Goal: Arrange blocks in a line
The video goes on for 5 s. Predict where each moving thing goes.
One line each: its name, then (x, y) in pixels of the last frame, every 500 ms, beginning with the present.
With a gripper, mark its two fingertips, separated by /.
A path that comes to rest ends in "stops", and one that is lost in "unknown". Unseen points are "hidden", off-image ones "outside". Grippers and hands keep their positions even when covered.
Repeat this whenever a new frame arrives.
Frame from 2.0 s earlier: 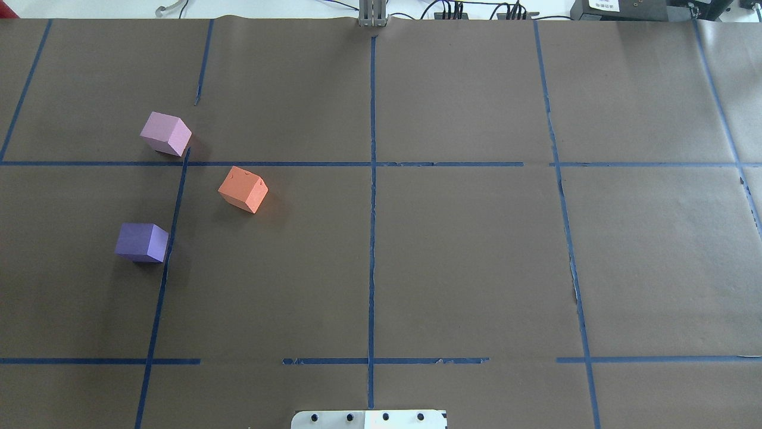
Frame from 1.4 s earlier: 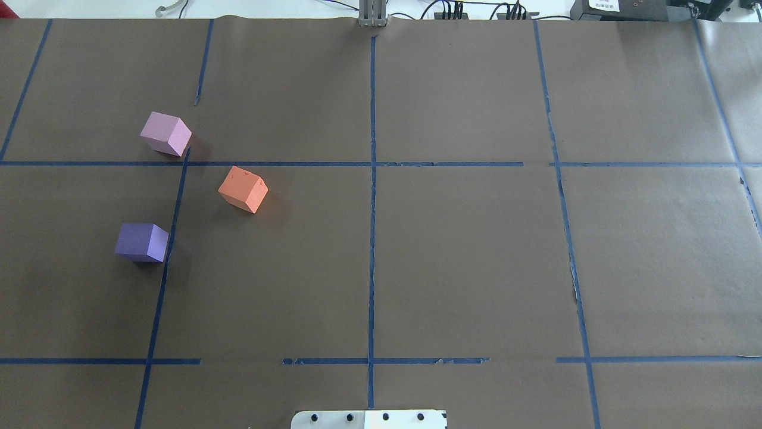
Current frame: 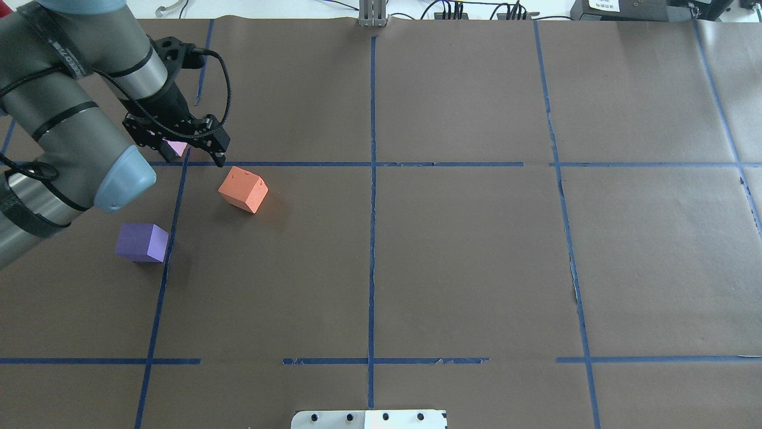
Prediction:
orange block: (243, 189) (243, 189) (243, 189) (243, 189) (244, 190) (247, 192) (238, 183) (206, 153) (146, 134) (95, 126) (106, 137)
robot's left gripper: (173, 158)/(219, 163) (204, 174)/(247, 181) (217, 179)/(257, 187) (220, 186)/(260, 195) (225, 187)/(265, 195) (230, 190)/(268, 198) (233, 184)/(258, 190) (201, 156)/(229, 161) (134, 133)/(164, 139) (74, 127)/(103, 130) (92, 134)/(120, 134)

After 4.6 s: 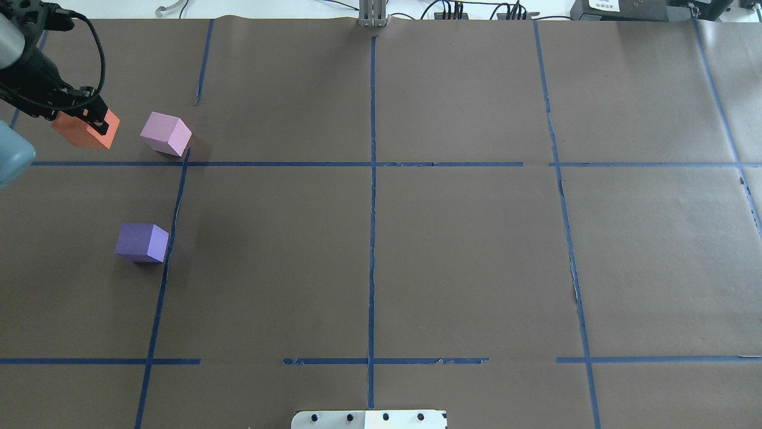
orange block: (86, 125) (110, 140) (133, 155) (144, 168) (147, 171) (154, 179) (161, 181) stops
robot's left gripper: (72, 128)/(102, 130) (99, 138)/(126, 139) (122, 157)/(148, 159) (133, 169)/(158, 172) (139, 176)/(163, 178) (144, 182)/(168, 183) (139, 182)/(172, 183) (134, 180)/(174, 182) (134, 180)/(173, 183) (133, 178)/(173, 180) (120, 154)/(162, 155)

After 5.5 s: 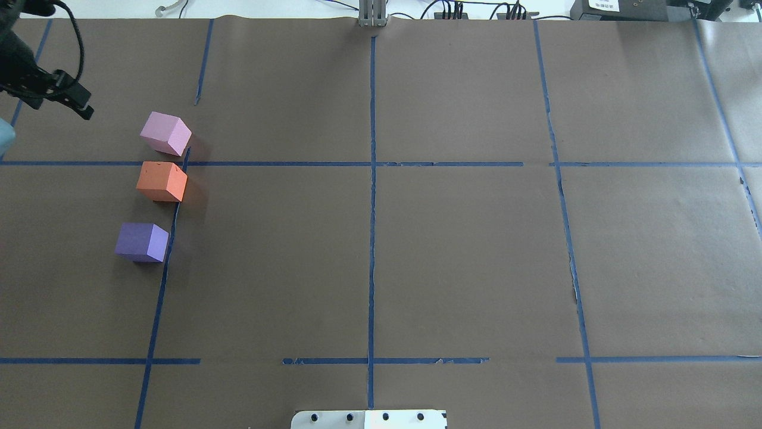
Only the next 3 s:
robot's left gripper: (44, 107)/(91, 117) outside outside outside outside outside outside

